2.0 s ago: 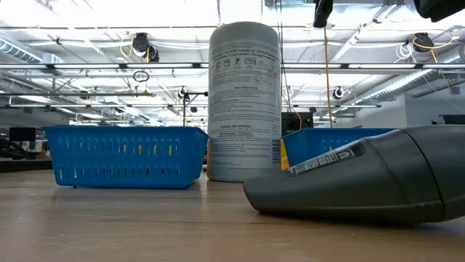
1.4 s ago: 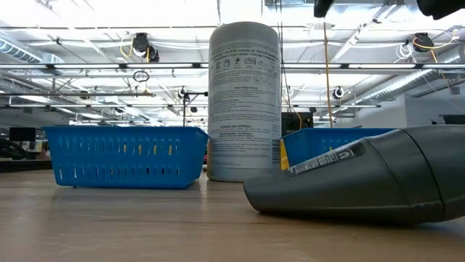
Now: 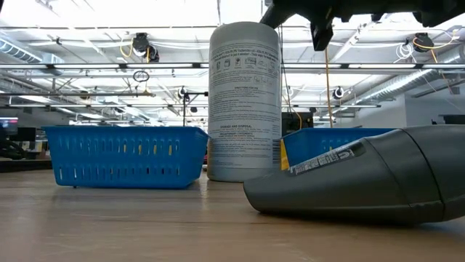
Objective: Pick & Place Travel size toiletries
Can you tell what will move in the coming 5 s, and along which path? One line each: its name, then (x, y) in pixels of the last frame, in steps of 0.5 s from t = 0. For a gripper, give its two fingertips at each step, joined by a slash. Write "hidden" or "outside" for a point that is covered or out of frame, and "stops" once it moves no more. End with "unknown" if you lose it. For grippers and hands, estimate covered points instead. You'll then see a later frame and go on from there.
dark gray tapered bottle: (374, 176) (374, 176) (374, 176) (374, 176) (374, 176) (374, 176) (374, 176) (377, 176) (380, 139) (383, 93) (385, 57)
robot's left gripper: outside outside outside outside outside outside (326, 73)/(334, 44) (333, 158)/(348, 167) (332, 193)/(347, 214) (334, 194)/(344, 209) (316, 63)/(324, 51)
robot's right gripper: outside outside (291, 12)/(291, 15) (303, 38)/(303, 40) (326, 31)/(325, 33) outside outside/(353, 5) outside/(352, 4) outside/(352, 5) outside/(352, 6) outside/(350, 3)

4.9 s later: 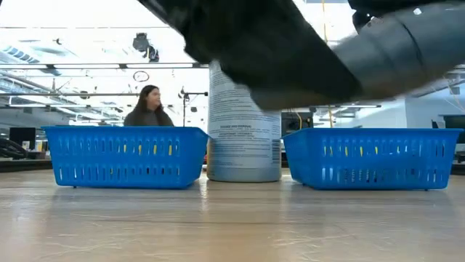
dark gray tapered bottle: (385, 57) hidden hidden hidden hidden hidden hidden hidden (329, 20) (334, 68) (333, 91)
robot's left gripper: (327, 98)/(337, 90) outside outside outside outside outside outside outside outside outside outside
robot's right gripper: outside/(351, 4) outside outside outside outside outside outside outside outside (319, 61)/(320, 64) (318, 100)/(318, 100)

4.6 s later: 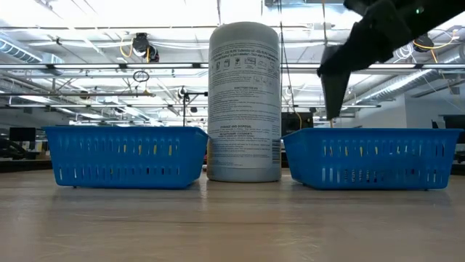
dark gray tapered bottle: (335, 80) (332, 93) (328, 105) (319, 109) (309, 113) (304, 115) hidden hidden hidden hidden hidden
robot's right gripper: (319, 71)/(320, 74) (318, 100)/(317, 100) (308, 92)/(308, 95) (295, 110)/(296, 112) (287, 107)/(288, 110) (287, 107)/(289, 112) (286, 101)/(289, 107) (336, 64)/(320, 82) outside/(444, 78) outside outside

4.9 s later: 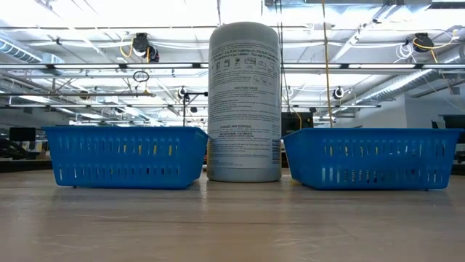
plastic-wrapped round black tin: hidden hidden hidden hidden hidden hidden (434, 36) (373, 14) hidden hidden hidden

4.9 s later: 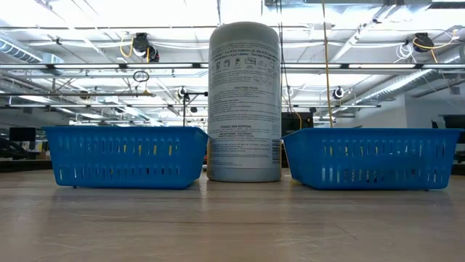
plastic-wrapped round black tin: hidden hidden (177, 18) (163, 32) (143, 67) (135, 90) (137, 95) (146, 145) (142, 164) stops
robot's left gripper: outside outside outside (168, 31)/(169, 31) (146, 83)/(146, 83) (142, 95)/(143, 95) (141, 95)/(143, 95) (140, 96)/(146, 96) (146, 94)/(155, 90) (145, 93)/(153, 89) (151, 90)/(160, 85)

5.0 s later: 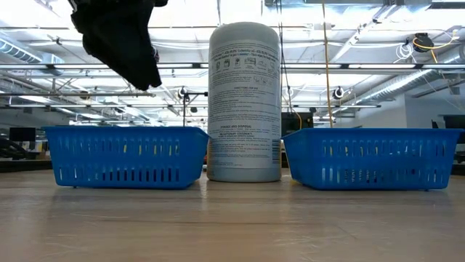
plastic-wrapped round black tin: hidden hidden hidden hidden hidden hidden hidden hidden hidden (459, 106) (425, 16)
robot's left gripper: (149, 91)/(158, 86) (154, 89)/(163, 82) (154, 89)/(162, 83) (154, 89)/(163, 83) (154, 89)/(163, 83) (154, 88)/(163, 82) (156, 88)/(165, 81) (157, 87)/(166, 80) (157, 87)/(166, 80) (158, 87)/(166, 79) (184, 66)/(189, 53)

